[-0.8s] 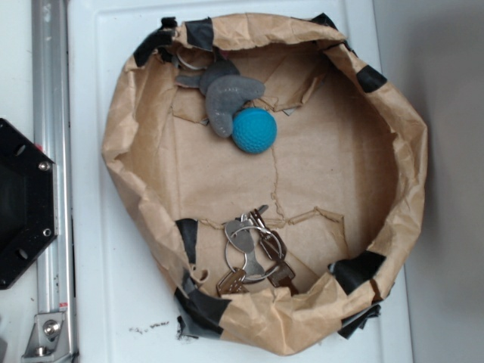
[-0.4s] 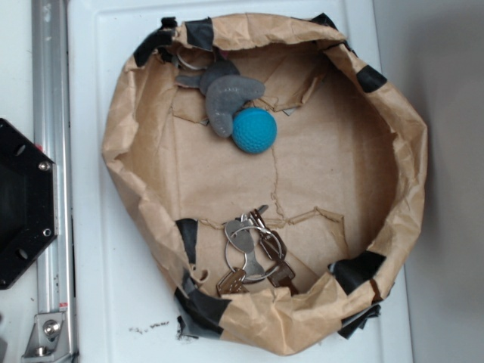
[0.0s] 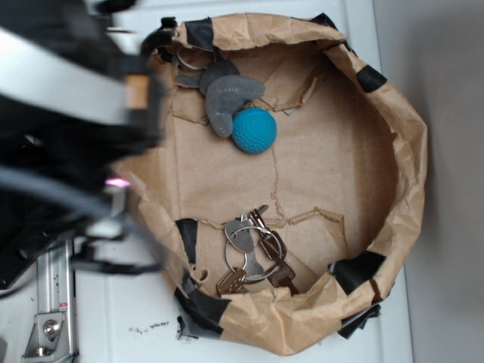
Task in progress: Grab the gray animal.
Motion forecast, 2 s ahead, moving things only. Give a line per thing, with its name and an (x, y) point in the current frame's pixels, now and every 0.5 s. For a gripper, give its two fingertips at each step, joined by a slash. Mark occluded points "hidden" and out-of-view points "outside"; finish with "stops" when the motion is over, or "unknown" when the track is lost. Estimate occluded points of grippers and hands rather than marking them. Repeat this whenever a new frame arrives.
gray plush animal: (224, 95) hidden hidden hidden (261, 121)
robot's right gripper: (112, 109)/(97, 224) (234, 72)/(211, 155) (244, 87)/(209, 149) (250, 73)/(219, 118) (248, 115)/(217, 163)

